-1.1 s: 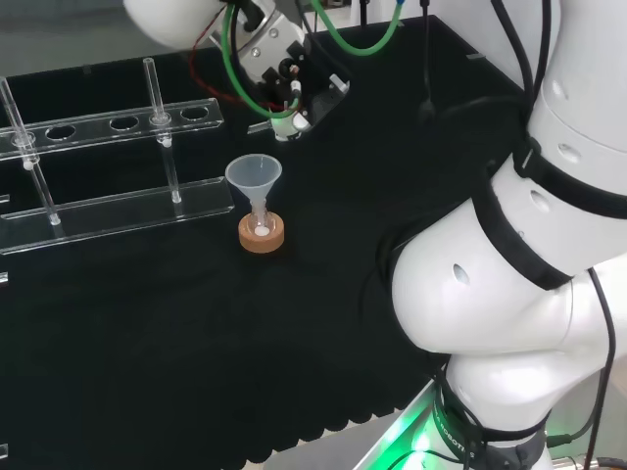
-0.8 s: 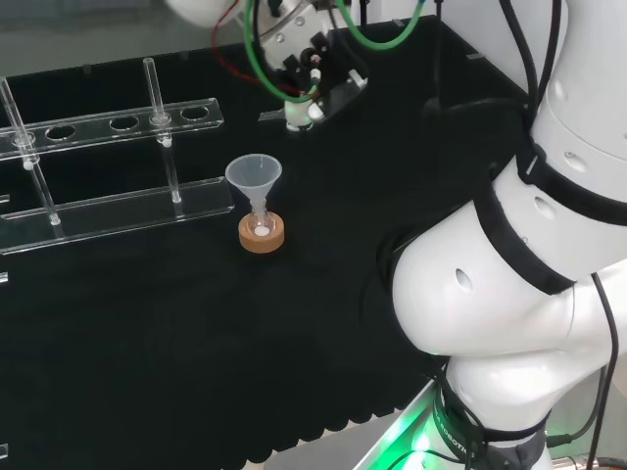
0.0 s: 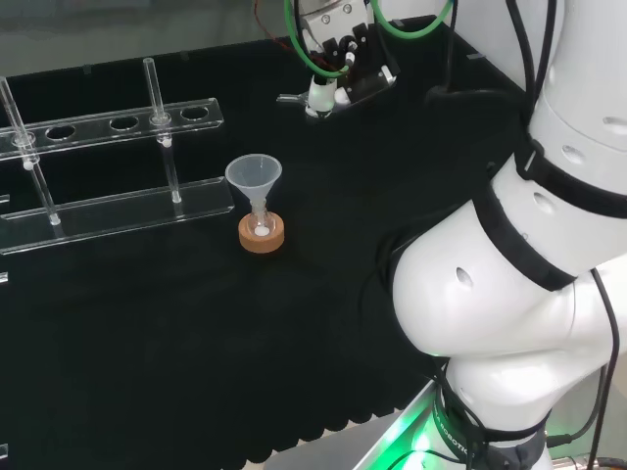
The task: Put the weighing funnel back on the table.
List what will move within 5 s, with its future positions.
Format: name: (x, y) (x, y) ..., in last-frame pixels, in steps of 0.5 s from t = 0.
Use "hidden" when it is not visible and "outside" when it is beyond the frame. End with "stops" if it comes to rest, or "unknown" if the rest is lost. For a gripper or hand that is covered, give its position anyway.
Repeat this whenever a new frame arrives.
glass weighing funnel: (311, 106) (316, 114) (312, 127) (303, 143) (301, 157) (302, 165) (305, 167) (306, 170) (304, 175) stops
robot's hand: (329, 105) (332, 114) (327, 127) (317, 145) (312, 159) (312, 164) (316, 165) (313, 171) (313, 172) (311, 177) (297, 158)

